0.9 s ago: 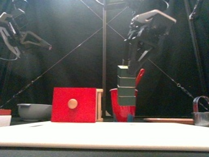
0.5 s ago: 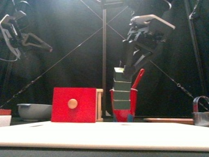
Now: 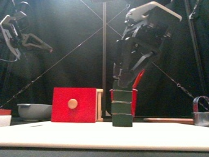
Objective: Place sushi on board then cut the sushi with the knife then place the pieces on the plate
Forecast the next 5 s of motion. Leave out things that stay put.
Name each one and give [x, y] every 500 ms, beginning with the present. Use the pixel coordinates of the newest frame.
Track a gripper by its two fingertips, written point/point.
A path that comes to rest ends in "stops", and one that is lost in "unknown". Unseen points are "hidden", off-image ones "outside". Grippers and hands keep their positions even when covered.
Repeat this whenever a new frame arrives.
green toy sushi roll: [122, 103] [122, 103] [122, 103] [122, 103] [114, 114] [111, 117] [110, 118] stops
robot's left gripper: [45, 49]/[45, 49] [44, 51]/[44, 51] [42, 56]/[42, 56] [43, 56]/[43, 56] [42, 58]/[42, 58] [42, 58]/[42, 58] [42, 58]/[42, 58] [42, 58]/[42, 58] [41, 59]/[41, 59] stops
robot's right gripper: [124, 74]/[118, 68] [125, 75]/[121, 71] [122, 76]/[121, 80] [123, 74]/[122, 81] [127, 59]/[124, 71] [130, 60]/[127, 72] [110, 22]/[107, 55] outside/[115, 32] outside/[114, 69] [132, 70]/[122, 102] [130, 28]/[121, 71]

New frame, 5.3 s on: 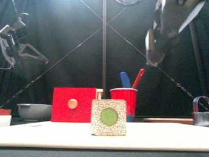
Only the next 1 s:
robot's left gripper: [41, 59]/[41, 59] [42, 58]/[42, 58] [45, 57]/[45, 57]
robot's right gripper: [160, 33]/[149, 61] [158, 74]/[156, 74] [147, 67]/[142, 65]

